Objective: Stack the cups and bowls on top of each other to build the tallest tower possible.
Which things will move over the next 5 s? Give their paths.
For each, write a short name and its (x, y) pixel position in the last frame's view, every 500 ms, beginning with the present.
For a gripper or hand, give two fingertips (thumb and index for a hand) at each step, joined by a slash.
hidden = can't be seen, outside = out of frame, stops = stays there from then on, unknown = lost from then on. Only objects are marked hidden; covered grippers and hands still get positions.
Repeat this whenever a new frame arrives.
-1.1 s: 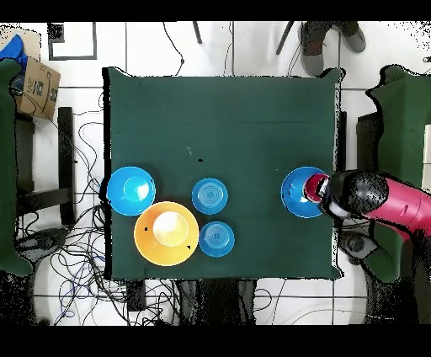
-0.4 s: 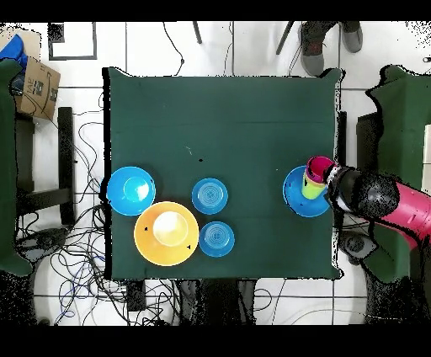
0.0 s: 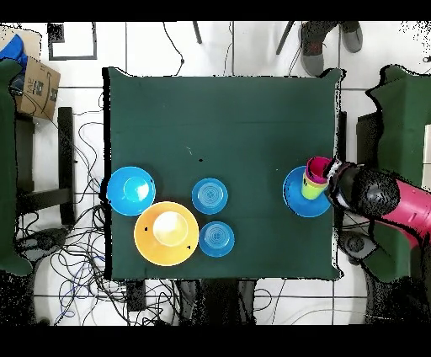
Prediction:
large blue bowl: (308, 191) (308, 191) (308, 191) (307, 192) (306, 193) (305, 193) (306, 192) (307, 191) (308, 186) (303, 161) (288, 132)
lime green cup: (314, 185) (313, 186) (311, 186) (307, 185) (303, 185) (304, 186) (306, 186) (307, 186) (309, 181) (305, 154) (287, 126)
yellow cup: (315, 180) (315, 180) (313, 180) (307, 180) (300, 182) (299, 186) (301, 189) (304, 191) (307, 187) (305, 162) (288, 133)
nested pink cups: (319, 172) (319, 172) (316, 171) (307, 172) (296, 177) (291, 186) (294, 193) (299, 199) (305, 197) (304, 174) (289, 145)
human hand: outside outside outside outside outside (291, 145)/(287, 160) (298, 172)/(293, 180) (306, 167)/(309, 171) (307, 165)/(294, 164) (298, 141)/(283, 142) (277, 115)/(265, 117)
gripper: (329, 167)/(341, 173) (325, 163)/(337, 169) (322, 162)/(335, 168) (315, 167)/(327, 173) (304, 177)/(316, 184) (298, 185)/(310, 192) (298, 195)/(309, 202) (300, 201)/(312, 208) (304, 206)/(315, 213) stops

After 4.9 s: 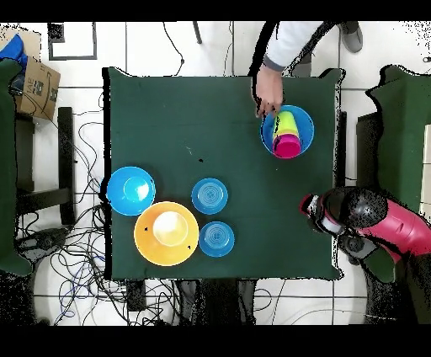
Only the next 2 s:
large blue bowl: (288, 131) (291, 136) (266, 136) (239, 126) (233, 123)
lime green cup: (286, 125) (293, 131) (270, 131) (240, 121) (235, 119)
yellow cup: (286, 132) (294, 137) (271, 138) (237, 127) (232, 125)
nested pink cups: (287, 143) (296, 150) (273, 150) (232, 137) (226, 134)
human hand: (277, 112)/(264, 115) (277, 125)/(268, 123) (258, 121)/(250, 125) (241, 102)/(228, 108) (268, 117)/(258, 122)

